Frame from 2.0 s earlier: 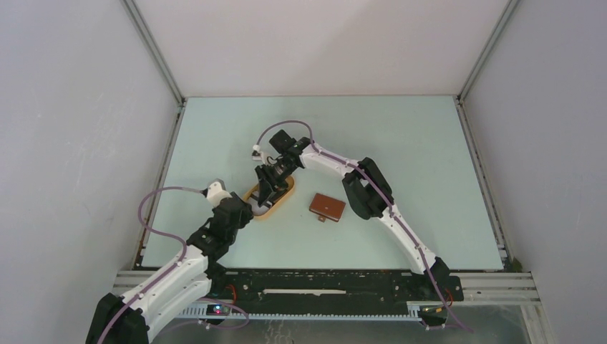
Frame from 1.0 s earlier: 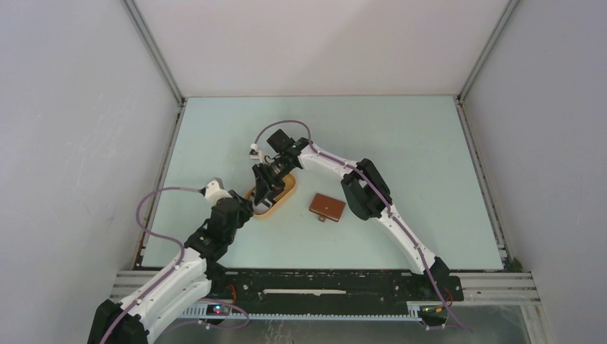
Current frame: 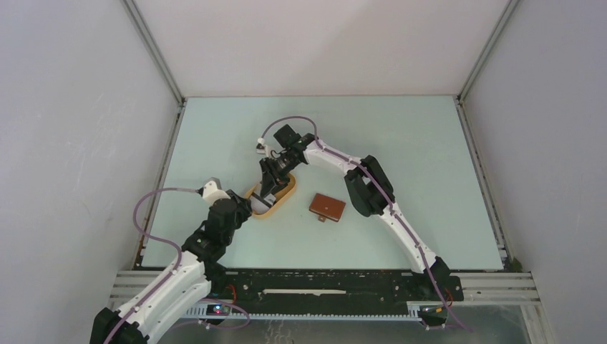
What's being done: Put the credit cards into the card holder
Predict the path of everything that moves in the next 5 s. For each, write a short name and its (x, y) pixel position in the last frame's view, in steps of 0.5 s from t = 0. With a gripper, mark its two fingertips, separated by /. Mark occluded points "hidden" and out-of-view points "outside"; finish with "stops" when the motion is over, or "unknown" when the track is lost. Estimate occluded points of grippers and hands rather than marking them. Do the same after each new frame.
silver credit card: (265, 199) (267, 194) (271, 187) (279, 180) (295, 191) (312, 201) (324, 209) (325, 209) (328, 206) (336, 196) (340, 195)
robot's left gripper: (242, 203)/(248, 200) (244, 203)/(249, 199) (246, 203)/(256, 198) (251, 195)/(266, 193) (274, 191)/(283, 206) (305, 205)/(314, 228) (314, 204)/(318, 214) (318, 210)/(318, 210) (312, 201)/(318, 213) (295, 203)/(305, 207) (303, 213)/(310, 211)
robot's right gripper: (262, 197)/(266, 197) (269, 194)/(269, 194) (274, 187)/(274, 187) (281, 179)/(281, 179) (320, 193)/(320, 193) (328, 209)/(328, 209) (327, 209)/(327, 209) (328, 212)/(325, 205) (326, 207)/(326, 207) (338, 194)/(338, 194) (340, 191)/(340, 191)

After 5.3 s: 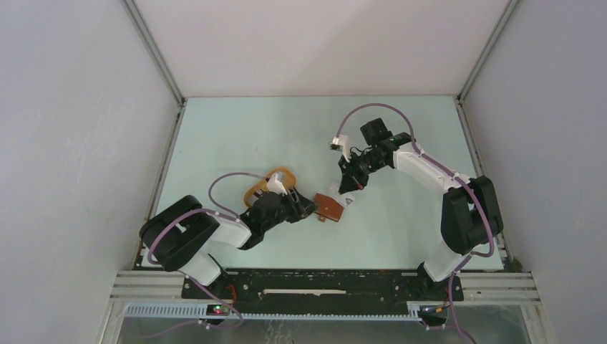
brown leather card holder: (327, 207) (329, 206) (332, 204) (335, 202) (337, 201) (337, 201) (337, 201) (336, 201) (336, 200) (335, 198) (335, 204)
silver credit card: (342, 195) (340, 201) (336, 207) (339, 204) (343, 197) (344, 194) (345, 195) (345, 195) (347, 194) (352, 191) (355, 191)
robot's left gripper: (312, 207)/(318, 205) (319, 200)/(324, 198) (325, 192)/(328, 190) (324, 190)/(328, 188) (311, 207)/(317, 204) (326, 211)/(336, 213) (328, 206)/(340, 212) (334, 204)/(342, 209) (336, 208)/(336, 208) (338, 205)/(338, 205) (347, 195)/(347, 195)
robot's right gripper: (340, 191)/(340, 191) (342, 191)/(342, 191) (339, 221)/(339, 221) (340, 198)/(340, 198) (341, 194)/(341, 194) (341, 193)/(341, 193) (342, 193)/(342, 193) (342, 192)/(342, 192) (343, 192)/(343, 192) (350, 185)/(350, 185) (352, 185)/(352, 185)

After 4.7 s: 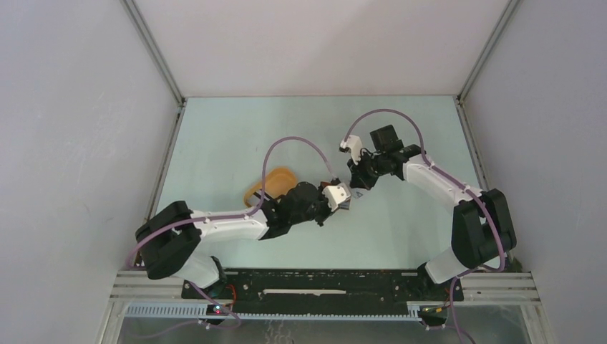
brown leather card holder: (335, 197) (333, 203) (332, 205) (332, 210) (328, 213) stops
silver credit card: (355, 189) (355, 190) (347, 196) (338, 204) (338, 210) (339, 205) (340, 204) (340, 204) (338, 207) (333, 213) (331, 215)
robot's left gripper: (339, 206)/(339, 206) (347, 192)/(347, 192) (335, 221)/(335, 221) (323, 236)/(323, 236) (312, 232)/(312, 232) (306, 225)/(307, 226) (304, 225)/(305, 226) (305, 224)/(305, 225) (297, 203)/(306, 210) (311, 196)/(318, 202) (319, 201)/(324, 205)
robot's right gripper: (351, 186)/(351, 186) (354, 183)/(354, 183) (347, 190)/(347, 190) (337, 204)/(337, 204) (337, 205)/(337, 205) (338, 201)/(338, 201) (344, 195)/(344, 195) (343, 198)/(343, 198) (338, 204)/(338, 204) (331, 209)/(331, 209) (330, 212)/(330, 212)

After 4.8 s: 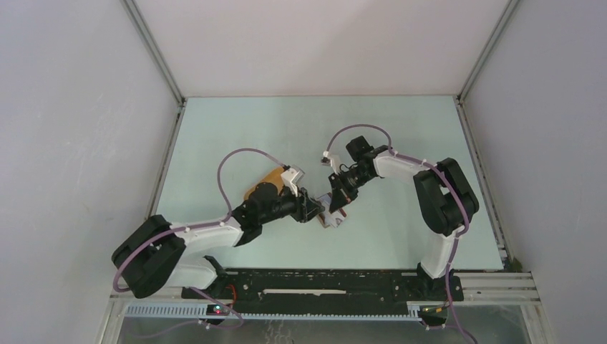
brown leather card holder: (328, 210) (322, 213) (311, 220) (304, 222) (297, 220) (296, 220) (296, 220) (293, 218) (291, 216) (293, 212) (294, 209)
silver credit card: (332, 215) (328, 217) (322, 224) (312, 226) (305, 224) (305, 223) (305, 220) (305, 221) (307, 219) (308, 214) (309, 210)
robot's left gripper: (319, 204)/(324, 208) (303, 183)/(311, 187) (291, 189)/(300, 191) (294, 205)/(301, 207) (274, 206)/(286, 207) (265, 211)/(280, 209) (272, 223)/(288, 224) (272, 225)/(291, 228) (272, 225)/(282, 226) (279, 217)/(279, 218) (272, 212)/(286, 218)
robot's right gripper: (330, 211)/(330, 211) (326, 214)/(326, 214) (316, 227)/(316, 227) (310, 232)/(310, 232) (302, 225)/(302, 225) (307, 224)/(307, 224) (303, 219)/(303, 219) (301, 220)/(301, 220) (302, 219)/(302, 219) (305, 211)/(305, 211) (307, 207)/(307, 207)

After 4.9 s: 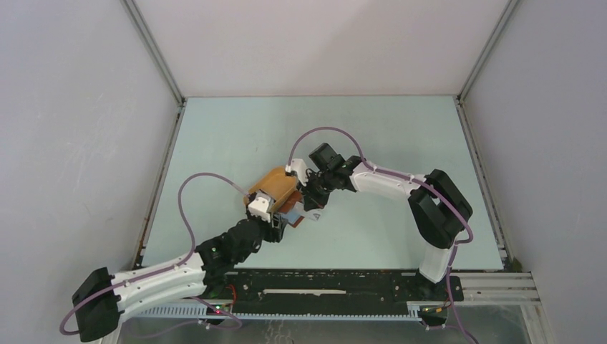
brown leather card holder: (294, 209) (295, 207) (297, 205) (304, 205) (312, 204) (342, 216) (358, 219) (359, 210) (365, 202) (364, 207) (363, 210)
silver credit card: (309, 211) (309, 205) (312, 205) (317, 203) (321, 201) (352, 204) (363, 214) (363, 215) (363, 210) (363, 203) (365, 201)
robot's left gripper: (272, 214)/(286, 219) (273, 204)/(294, 221) (280, 199)/(294, 213) (291, 199)/(295, 204) (299, 201)/(299, 201) (330, 211)/(330, 211) (343, 210)/(343, 210) (343, 203)/(343, 203) (348, 193)/(348, 193) stops
robot's right gripper: (306, 208)/(306, 208) (306, 202)/(306, 202) (309, 202)/(309, 202) (310, 200)/(310, 200) (318, 197)/(318, 197) (352, 204)/(352, 204) (358, 214)/(358, 214) (358, 219)/(358, 219) (361, 210)/(361, 210) (366, 194)/(366, 194) (365, 202)/(365, 202)

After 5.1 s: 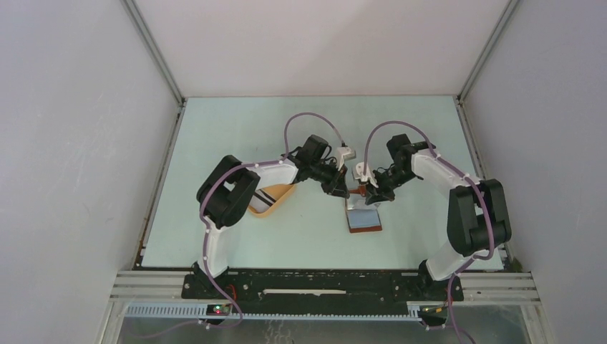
robot's left gripper: (349, 196)/(349, 196) (337, 182)/(343, 187) (332, 200)/(339, 205) (344, 212)/(352, 215) (342, 218)/(351, 220) (338, 222)/(348, 222) (340, 213)/(347, 212) (335, 202)/(341, 202) (327, 204)/(334, 205) (338, 205)/(340, 205) (339, 204)/(341, 204)

